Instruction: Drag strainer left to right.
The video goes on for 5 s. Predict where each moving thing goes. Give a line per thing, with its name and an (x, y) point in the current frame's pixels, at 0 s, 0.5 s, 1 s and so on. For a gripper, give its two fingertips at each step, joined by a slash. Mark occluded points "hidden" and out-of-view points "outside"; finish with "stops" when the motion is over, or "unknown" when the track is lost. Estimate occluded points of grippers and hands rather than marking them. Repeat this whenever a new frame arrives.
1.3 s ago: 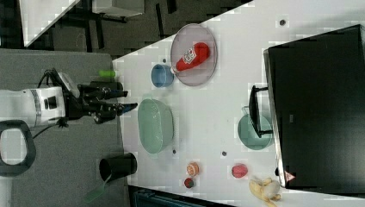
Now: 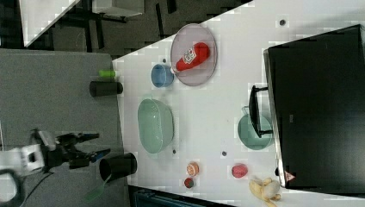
green oval strainer: (156, 126) (156, 126) (156, 126) (158, 126) (161, 125) (163, 125) (177, 126) (189, 125) (198, 125) (205, 125) (212, 125)
robot gripper: (99, 136)/(111, 150) (122, 128)/(130, 145) (145, 121)/(149, 139) (155, 117)/(159, 137) (162, 115)/(164, 137) (169, 113)/(170, 137) (184, 113)/(185, 139) (199, 111)/(200, 137) (210, 110)/(211, 137) (218, 110)/(220, 136) (226, 110)/(229, 136)

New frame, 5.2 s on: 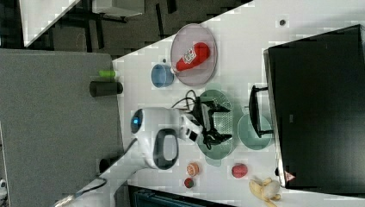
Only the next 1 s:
robot gripper: (230, 110)/(232, 136) (168, 115)/(178, 141) (120, 119)/(136, 144)

